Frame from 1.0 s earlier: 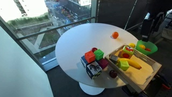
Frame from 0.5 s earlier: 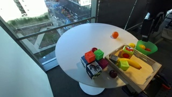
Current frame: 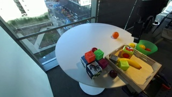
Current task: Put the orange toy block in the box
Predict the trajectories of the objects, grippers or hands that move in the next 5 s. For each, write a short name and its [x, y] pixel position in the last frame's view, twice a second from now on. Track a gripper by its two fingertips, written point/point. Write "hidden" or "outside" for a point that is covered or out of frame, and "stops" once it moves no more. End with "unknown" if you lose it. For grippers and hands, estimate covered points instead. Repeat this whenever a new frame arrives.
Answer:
orange toy block: [90, 57] [90, 57] [90, 57] [90, 57] [90, 57] [90, 57] [91, 56] [92, 54] [93, 51] [95, 48] [105, 48]
gripper: [146, 33]/[137, 42] [128, 35]/[120, 44] [116, 37]/[107, 44] [107, 42]/[97, 48] [101, 46]/[91, 52] [99, 48]/[88, 53] [96, 52]/[86, 57] [95, 53]/[87, 57] [93, 52]/[87, 54] [98, 45]/[92, 49] [108, 42]/[101, 45]

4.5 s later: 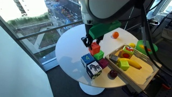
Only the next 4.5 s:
orange toy block: [95, 48] [104, 48] [113, 47] [119, 50] [125, 54] [119, 55] stops
gripper: [97, 46]/[91, 49] [107, 42]/[101, 45] [116, 44]/[110, 47] [125, 44]/[119, 47] [134, 43]/[126, 47] [136, 39]/[124, 45] [137, 36]/[125, 43] [137, 30]/[124, 36] [137, 26]/[125, 30] [148, 25]/[137, 31]

